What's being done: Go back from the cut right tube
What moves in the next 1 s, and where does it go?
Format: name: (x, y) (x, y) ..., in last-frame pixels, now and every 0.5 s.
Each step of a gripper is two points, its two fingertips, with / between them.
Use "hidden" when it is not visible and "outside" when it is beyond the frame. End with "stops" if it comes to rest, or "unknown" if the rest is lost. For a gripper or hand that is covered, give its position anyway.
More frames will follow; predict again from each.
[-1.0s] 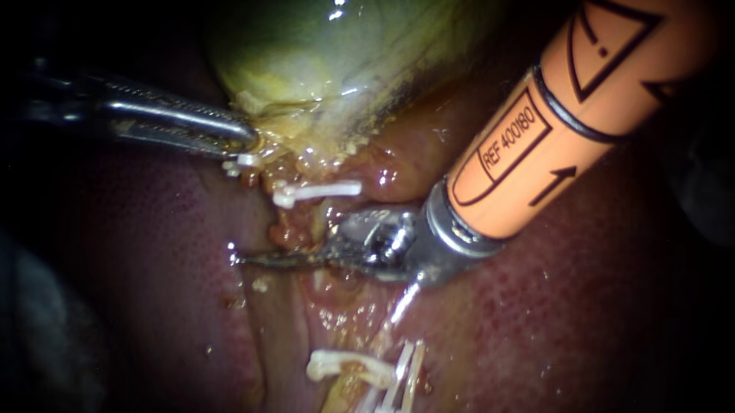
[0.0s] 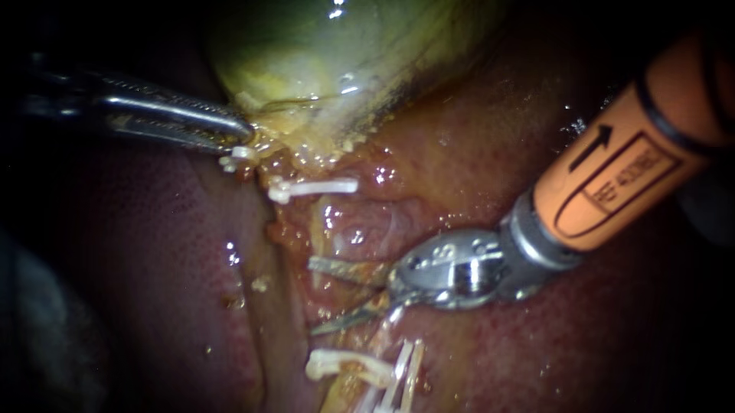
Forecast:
right gripper: (309, 264)/(310, 333) (433, 216)/(434, 291) (466, 198)/(473, 278)

